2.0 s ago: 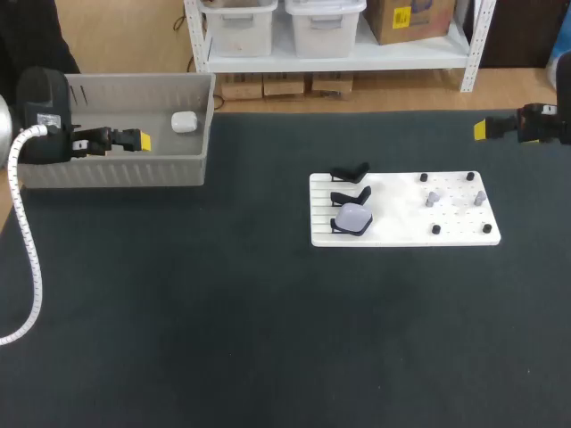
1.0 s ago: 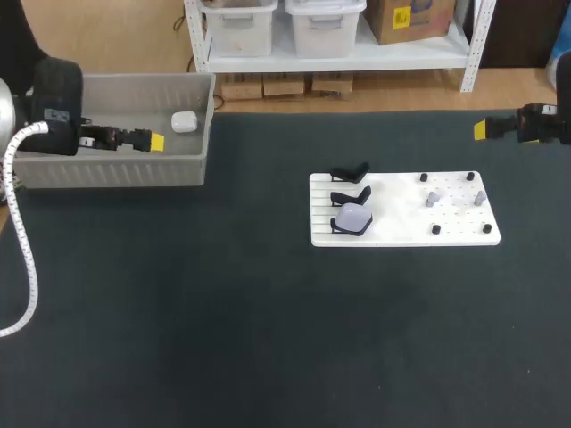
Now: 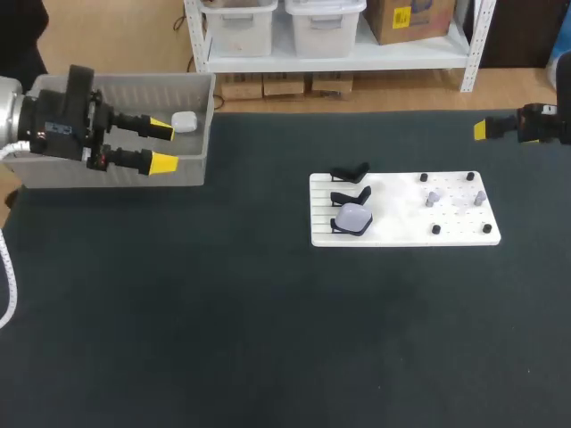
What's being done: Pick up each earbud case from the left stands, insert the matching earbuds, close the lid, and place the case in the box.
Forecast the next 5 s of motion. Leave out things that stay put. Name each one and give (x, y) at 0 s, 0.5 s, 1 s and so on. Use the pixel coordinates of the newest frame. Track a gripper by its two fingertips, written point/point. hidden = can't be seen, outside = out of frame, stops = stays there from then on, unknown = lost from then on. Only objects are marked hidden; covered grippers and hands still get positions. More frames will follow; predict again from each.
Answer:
robot's left gripper: (171, 135)/(174, 163) (184, 135)/(184, 174) (230, 154)/(225, 191) (241, 158)/(233, 192) (249, 161)/(243, 198) (283, 177)/(276, 214) (306, 193)/(301, 231) (318, 207)/(315, 236) (330, 204)/(327, 232) (337, 209)/(335, 230) (343, 211)/(342, 229)

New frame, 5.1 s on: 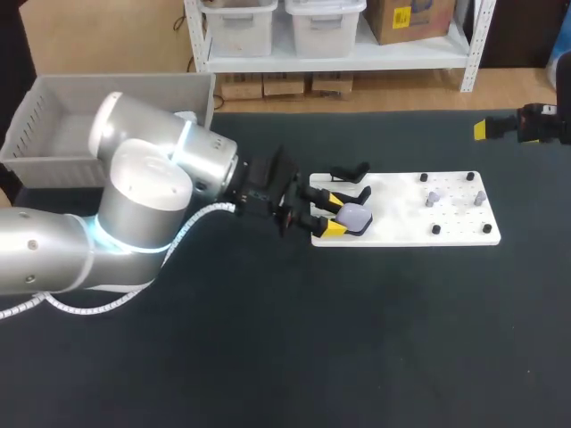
purple earbud case: (353, 218) (353, 218) (353, 218) (353, 214) (352, 186) (357, 186) stops
robot's left gripper: (344, 212)/(343, 230) (346, 213)/(346, 229) (349, 213)/(349, 226) (350, 213)/(349, 224) (351, 186)/(350, 198) (359, 183)/(358, 195) stops
robot's right gripper: (478, 134)/(519, 137) (478, 134)/(519, 137) (478, 134)/(519, 137) (478, 134)/(519, 137) (478, 134)/(519, 137) (478, 134)/(519, 137) (478, 134)/(519, 137) (447, 154)/(488, 154) (410, 181)/(452, 176) (372, 197)/(415, 192) (360, 202)/(402, 199)

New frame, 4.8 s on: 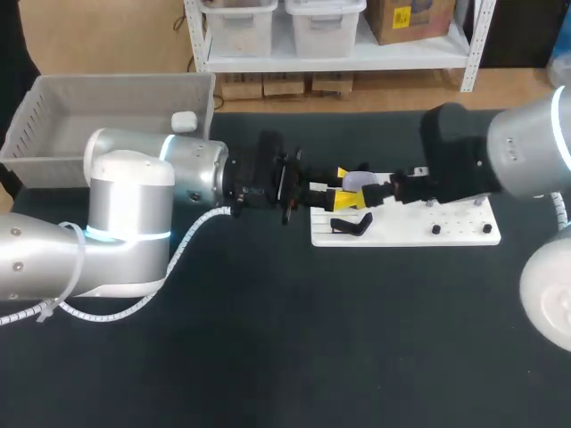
robot's right gripper: (360, 203)/(403, 199) (361, 198)/(402, 197) (364, 184)/(404, 184) (402, 154)/(444, 144) (460, 178)/(509, 156) (462, 194)/(510, 170) (467, 201)/(501, 185) (471, 204)/(495, 194) stops

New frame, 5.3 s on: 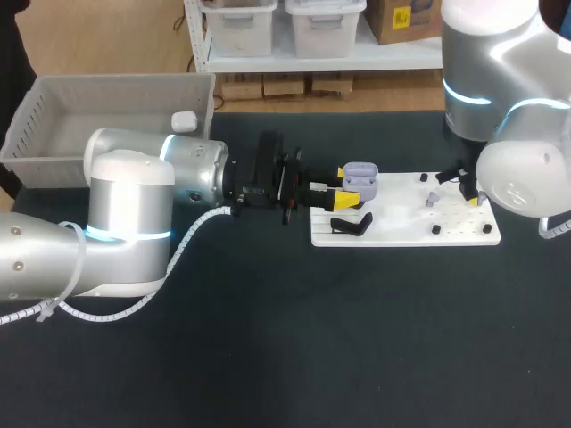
purple earbud: (481, 197) (453, 190) (426, 182) (411, 176) (399, 170) (389, 169) (379, 174) (372, 176) (368, 175) stops
robot's right gripper: (477, 202)/(489, 198) (470, 191)/(479, 188) (433, 183)/(444, 181) (408, 187)/(420, 185) (405, 183)/(417, 182) (373, 175)/(384, 179) (372, 178)/(382, 183) (379, 180)/(389, 185) (368, 180)/(377, 185) (364, 172)/(373, 177) (370, 175)/(378, 179)

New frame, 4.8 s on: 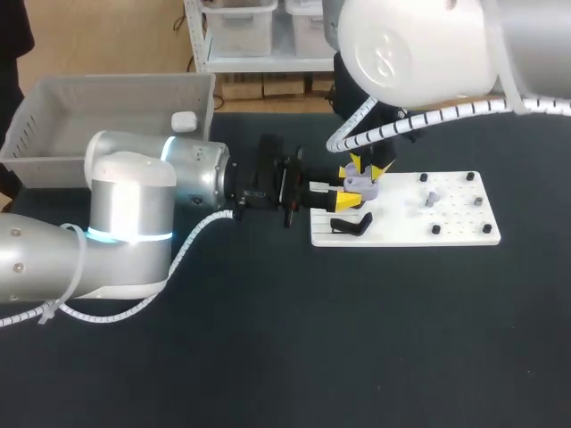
robot's right gripper: (368, 173)/(377, 178) (370, 172)/(378, 177) (368, 173)/(376, 178) (366, 176)/(374, 181) (369, 176)/(378, 181) (360, 171)/(393, 192) (411, 192)/(458, 210) (440, 198)/(469, 205) (431, 198)/(459, 201) (425, 199)/(444, 202) (428, 200)/(443, 203)

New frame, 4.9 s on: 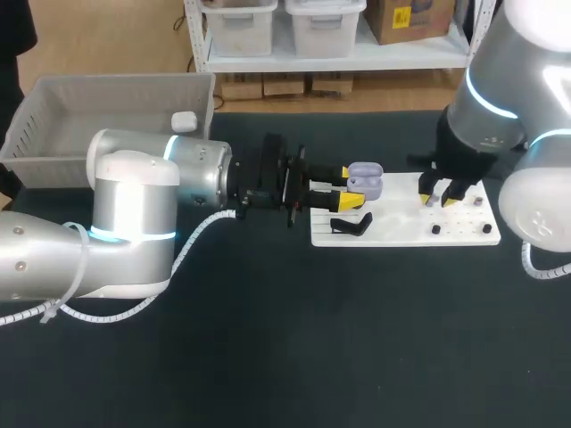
purple earbud: (433, 198) (433, 198) (436, 195) (439, 191) (432, 184) (411, 174) (393, 175) (374, 175) (366, 176) stops
robot's right gripper: (427, 201)/(443, 203) (430, 201)/(444, 203) (430, 201)/(443, 203) (431, 196)/(441, 198) (436, 184)/(446, 188) (403, 175)/(414, 177) (389, 170)/(402, 172) (369, 171)/(381, 170) (361, 175)/(372, 173) (359, 175)/(370, 173) (356, 176)/(366, 174)

